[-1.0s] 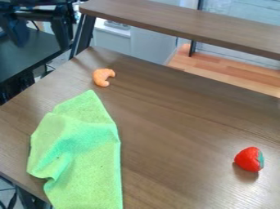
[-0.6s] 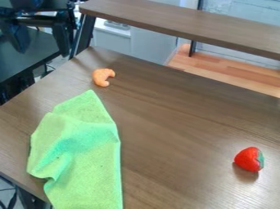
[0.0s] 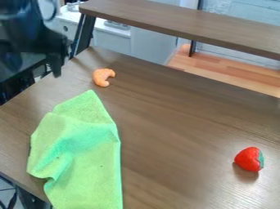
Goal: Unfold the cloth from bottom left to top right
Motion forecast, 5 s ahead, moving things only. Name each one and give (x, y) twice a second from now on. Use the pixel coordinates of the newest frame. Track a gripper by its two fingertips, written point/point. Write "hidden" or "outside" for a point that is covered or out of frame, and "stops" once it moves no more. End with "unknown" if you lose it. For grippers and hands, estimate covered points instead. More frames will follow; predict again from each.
black robot gripper: (14, 72)/(57, 77) (9, 100)/(47, 106) (1, 124)/(36, 134) (1, 130)/(35, 140) (5, 138)/(37, 147) (9, 146)/(40, 154) (15, 148)/(35, 154) (24, 151)/(28, 152) (31, 141)/(36, 142) (56, 122)/(61, 122) (86, 111)/(92, 111)

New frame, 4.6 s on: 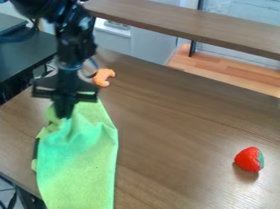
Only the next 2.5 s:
green cloth: (77, 155) (83, 149) (89, 144) (105, 140) (115, 142) (123, 145)
red plush tomato: hidden hidden (109, 125) (127, 125) (142, 126) (153, 128)
black robot gripper: (60, 118)/(66, 119) (92, 109)/(98, 110) (125, 100)/(130, 101) (154, 93)/(158, 94) (166, 94)/(171, 95) (173, 96)/(180, 97)

